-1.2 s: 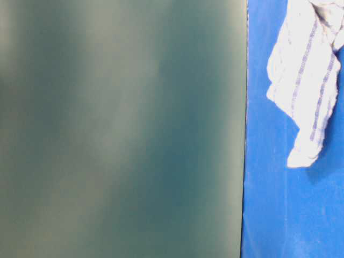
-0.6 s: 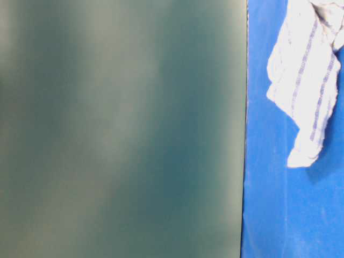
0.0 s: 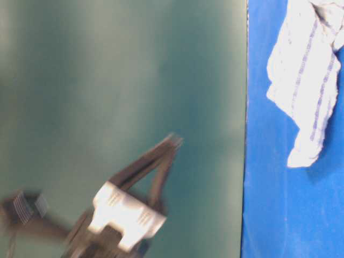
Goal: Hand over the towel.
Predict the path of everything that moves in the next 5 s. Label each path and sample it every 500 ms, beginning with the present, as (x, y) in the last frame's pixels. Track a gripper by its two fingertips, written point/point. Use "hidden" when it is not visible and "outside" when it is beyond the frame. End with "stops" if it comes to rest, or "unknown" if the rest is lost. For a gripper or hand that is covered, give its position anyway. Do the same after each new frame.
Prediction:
white towel with blue stripes: (307, 73) (298, 73) (288, 73) (254, 101) (200, 158) (175, 185) (175, 189) (174, 197) (173, 205) (163, 180) (146, 119)
left gripper: (174, 137)/(180, 141) (211, 118)/(211, 122) (247, 99)/(243, 103) (201, 118)/(195, 121) (98, 175)/(97, 178) (66, 202)/(68, 204) (66, 202)/(68, 204) (66, 202)/(68, 204) (69, 205)/(67, 203) (64, 220)/(61, 217) (55, 248)/(51, 245)
right gripper: outside outside outside outside outside outside (123, 107)/(130, 100) (135, 206)/(141, 190) (137, 212)/(137, 201) (130, 181)/(127, 174) (113, 113)/(112, 108)

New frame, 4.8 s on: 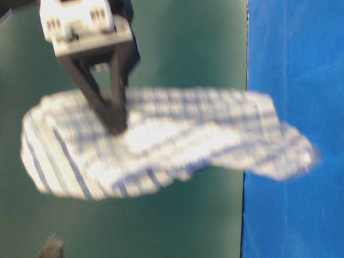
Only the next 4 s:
white towel with blue stripes: (150, 139) (140, 91) (236, 116) (322, 140) (322, 142) (317, 132) (316, 129) stops
left gripper: (57, 240)/(53, 237) (52, 257)/(49, 256) (60, 255)/(57, 254) (71, 254)/(68, 252) (74, 255)/(70, 252) (74, 255)/(71, 253) (75, 255)/(72, 253) outside outside
right gripper: (118, 133)/(117, 128) (106, 86)/(106, 82) (213, 118)/(212, 113) (343, 121)/(343, 114) (343, 126)/(343, 118) (253, 117)/(252, 117) (127, 72)/(133, 73) (101, 49)/(107, 49) outside

